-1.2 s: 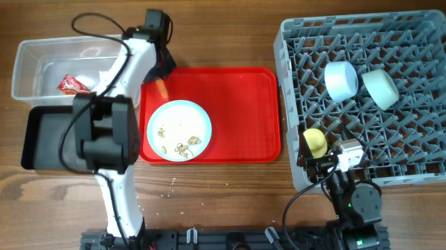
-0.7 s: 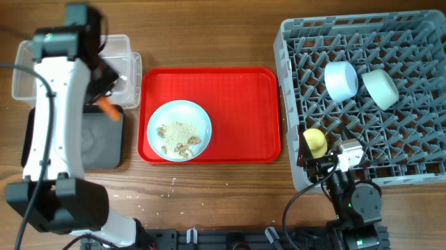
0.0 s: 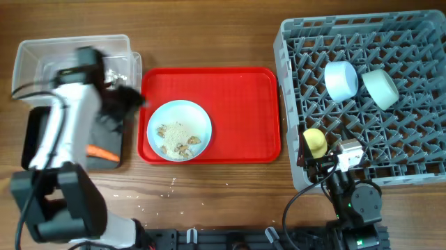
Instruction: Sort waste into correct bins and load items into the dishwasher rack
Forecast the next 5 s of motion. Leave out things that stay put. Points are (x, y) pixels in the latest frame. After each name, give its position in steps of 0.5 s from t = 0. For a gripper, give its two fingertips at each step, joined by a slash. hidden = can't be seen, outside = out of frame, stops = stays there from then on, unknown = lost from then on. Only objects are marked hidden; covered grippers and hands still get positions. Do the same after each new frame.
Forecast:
orange carrot piece: (102, 153) (91, 151) (93, 151) (93, 151) (93, 151) (93, 151) (93, 151) (93, 151) hidden (94, 151) (95, 152)
light blue plate: (179, 131) (179, 131) (183, 129) (179, 122) (182, 112) (182, 119) (182, 117) (175, 101) (140, 125) (117, 128) (99, 122)
rice and food scraps: (178, 139) (178, 139) (183, 138) (176, 128) (174, 117) (173, 121) (172, 120) (167, 106) (140, 138) (114, 142) (102, 141)
robot's left gripper: (128, 128)/(145, 108) (207, 135)/(221, 137) (214, 132)/(215, 132) (213, 115)/(213, 115) (213, 111)/(213, 111) (211, 120)/(215, 121) (211, 123)/(211, 123) (206, 109)/(206, 109) (170, 117)/(170, 117) (133, 102)/(133, 102) (102, 103)/(102, 103)

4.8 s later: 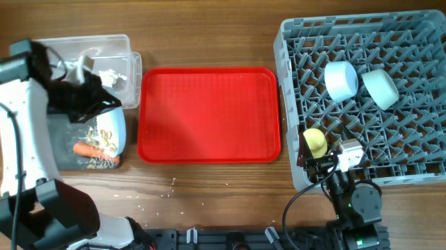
light blue plate: (111, 125) (81, 117) (129, 98) (230, 56) (298, 60) (309, 68) stops
robot's left gripper: (120, 104)/(120, 104) (74, 107)/(74, 107) (91, 105)/(91, 105) (241, 39)/(241, 39) (307, 55)/(308, 54) (264, 63)/(286, 48) (158, 78)/(195, 80) (104, 116)/(150, 121) (128, 133)/(165, 140) (132, 134)/(168, 140) (132, 134)/(168, 140)

